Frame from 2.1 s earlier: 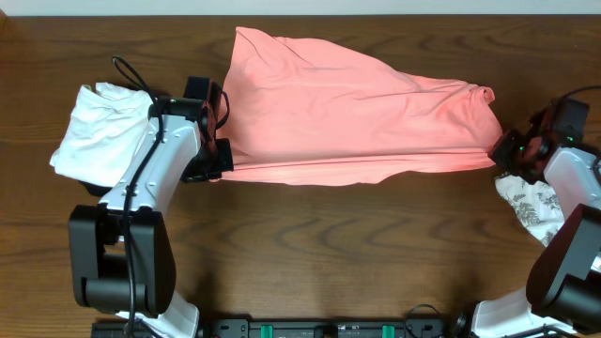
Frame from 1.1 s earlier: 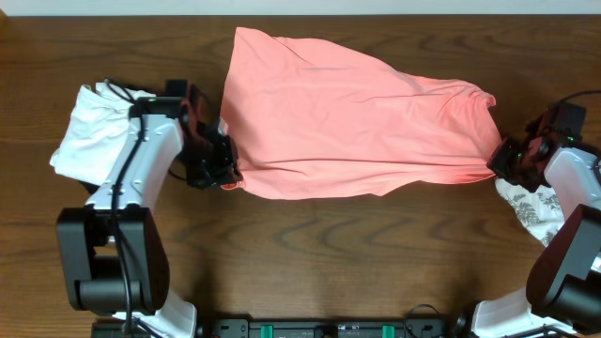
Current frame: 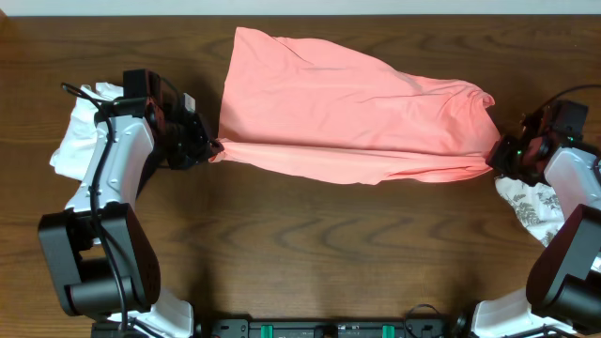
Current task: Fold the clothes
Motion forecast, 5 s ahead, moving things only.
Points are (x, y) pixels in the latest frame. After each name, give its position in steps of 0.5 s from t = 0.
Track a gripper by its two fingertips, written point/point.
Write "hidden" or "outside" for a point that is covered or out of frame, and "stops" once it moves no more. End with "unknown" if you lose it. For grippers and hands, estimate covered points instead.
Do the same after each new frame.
robot's left gripper: (221, 149)/(221, 148) (216, 140)/(217, 139) (221, 153)/(225, 150) (201, 153)/(224, 146) (209, 161)/(232, 154) (222, 162)/(232, 159) (226, 161)/(227, 161) (212, 148)/(213, 148) (193, 146)/(207, 143) (218, 154)/(233, 152) (217, 154)/(232, 151)

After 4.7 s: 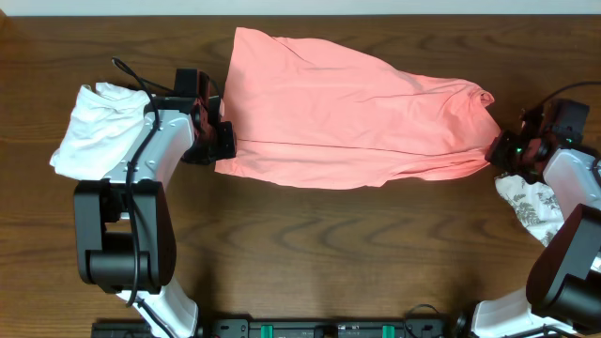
robot's left gripper: (220, 154)/(235, 151) (214, 154)/(229, 151) (215, 157)/(229, 154) (220, 162)/(234, 159) (228, 161)/(234, 160) (227, 164)/(234, 163) (224, 167)/(225, 167) (196, 142)/(197, 142) (210, 154)/(232, 150) (221, 165)/(240, 161) (229, 174)/(245, 170)
robot's right gripper: (492, 152)/(492, 152) (492, 153)/(492, 153) (492, 153)/(492, 153) (492, 153)/(492, 153) (492, 153)/(492, 153) (492, 153)/(492, 153) (492, 153)/(492, 153) (501, 143)/(501, 143) stops

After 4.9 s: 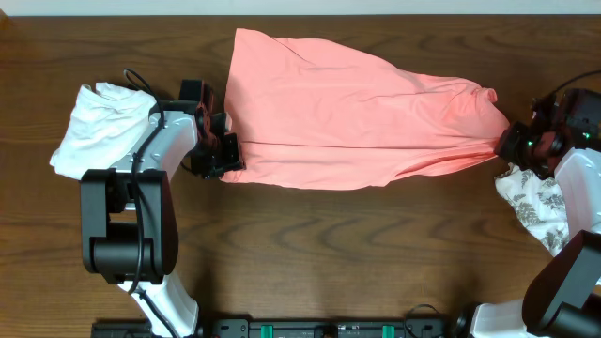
robot's left gripper: (229, 172)/(245, 168) (236, 169)/(238, 169) (233, 169)/(233, 169) (221, 154)/(222, 154) (220, 155)/(220, 155) (215, 158)/(215, 157) (201, 159)/(210, 156) (210, 171)/(229, 167) (219, 177)/(242, 172) (209, 184)/(236, 180) (235, 193)/(236, 193)

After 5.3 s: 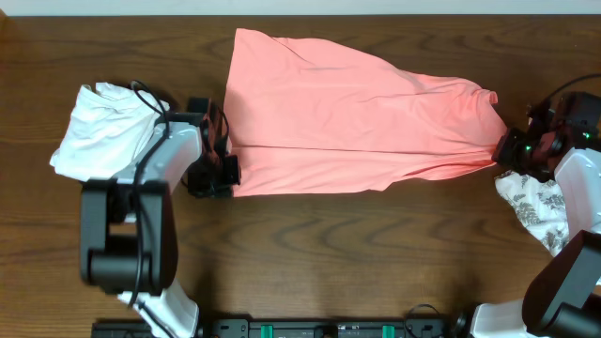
pink shirt: (339, 123) (341, 118) (339, 113) (336, 108) stops
robot's left gripper: (230, 192)/(231, 192) (221, 172)/(221, 171) (217, 138)/(218, 138) (221, 128)/(222, 128) (219, 125)/(220, 125) (214, 129)/(223, 127) (209, 131)/(226, 128) (223, 131)/(240, 128) (228, 156)/(246, 154) stops
robot's right gripper: (498, 152)/(498, 152) (498, 152)/(498, 152) (505, 136)/(505, 136) (495, 119)/(495, 119) (488, 120)/(488, 120) (498, 130)/(498, 130) (491, 133)/(500, 139) (457, 115)/(465, 117) (362, 155)/(371, 154) (364, 153)/(374, 150) (359, 151)/(368, 149)

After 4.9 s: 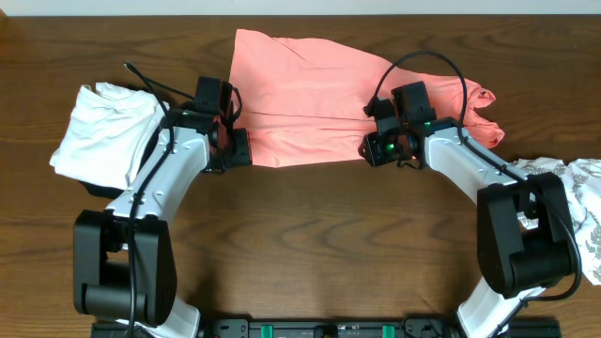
robot's left gripper: (225, 158)/(248, 155) (225, 158)/(248, 155) (225, 158)/(248, 155) (225, 158)/(248, 155) (224, 150)/(252, 146) (229, 136)/(255, 131) (239, 131)/(256, 127) (236, 115)/(236, 114) (218, 106)/(236, 97) (210, 127)/(230, 120) (212, 118)/(233, 112)
robot's right gripper: (360, 151)/(368, 149) (360, 151)/(360, 151) (367, 106)/(367, 106) (381, 109)/(385, 109) (390, 107)/(397, 107) (418, 116)/(423, 117) (420, 118)/(422, 118) (422, 120)/(424, 120) (423, 120)/(424, 120) (430, 131)/(430, 131) (436, 128)/(436, 128)

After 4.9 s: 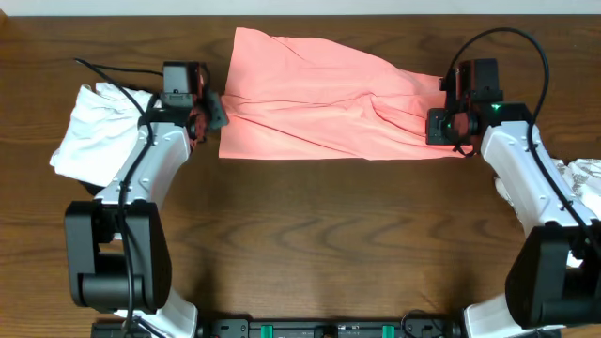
pink shirt: (338, 104) (338, 104) (335, 107) (329, 134) (324, 150) (324, 155) (323, 158) stops
robot's left gripper: (202, 116)/(223, 109) (230, 135)/(251, 131) (230, 150)/(251, 146) (223, 183)/(245, 180) (221, 211)/(244, 208) (217, 212)/(241, 209) (203, 213)/(227, 212) (195, 207)/(221, 208) (178, 175)/(215, 171) (178, 110)/(218, 103) (194, 68)/(229, 66)
robot's right gripper: (437, 129)/(437, 129) (429, 133)/(429, 133) (428, 151)/(428, 151) (428, 186)/(428, 186) (426, 201)/(426, 201) (421, 216)/(421, 216) (419, 220)/(419, 220) (417, 210)/(417, 210) (431, 153)/(433, 154) (405, 119)/(410, 119) (397, 128)/(403, 128)

